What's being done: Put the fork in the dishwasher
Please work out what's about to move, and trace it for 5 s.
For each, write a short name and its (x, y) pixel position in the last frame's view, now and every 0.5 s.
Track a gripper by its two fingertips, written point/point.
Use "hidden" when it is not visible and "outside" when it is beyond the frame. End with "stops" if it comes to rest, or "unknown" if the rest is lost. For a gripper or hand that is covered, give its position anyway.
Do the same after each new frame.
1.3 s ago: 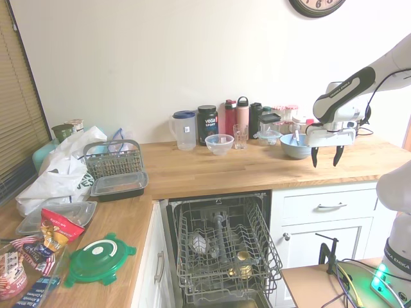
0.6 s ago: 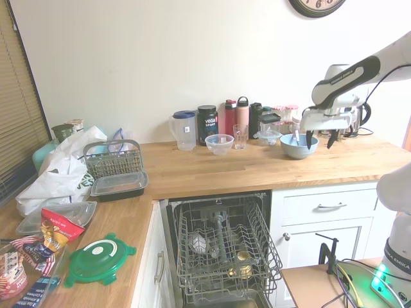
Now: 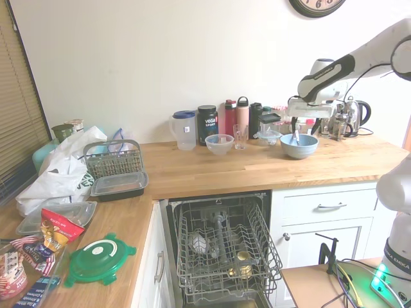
silver fork: (298, 141) (298, 141) (298, 141) (298, 141) (300, 140) (304, 138) (300, 142) (286, 153) (273, 164) (259, 182) (247, 207)
gripper: (310, 135)/(293, 134) (306, 138)/(290, 136) (304, 141)/(289, 139) (303, 146)/(291, 144) (301, 145)/(294, 144) (299, 142)/(298, 142) (309, 125)/(309, 125) (297, 111)/(296, 111) (268, 140)/(268, 141) (257, 176)/(257, 176) (252, 204)/(251, 204)

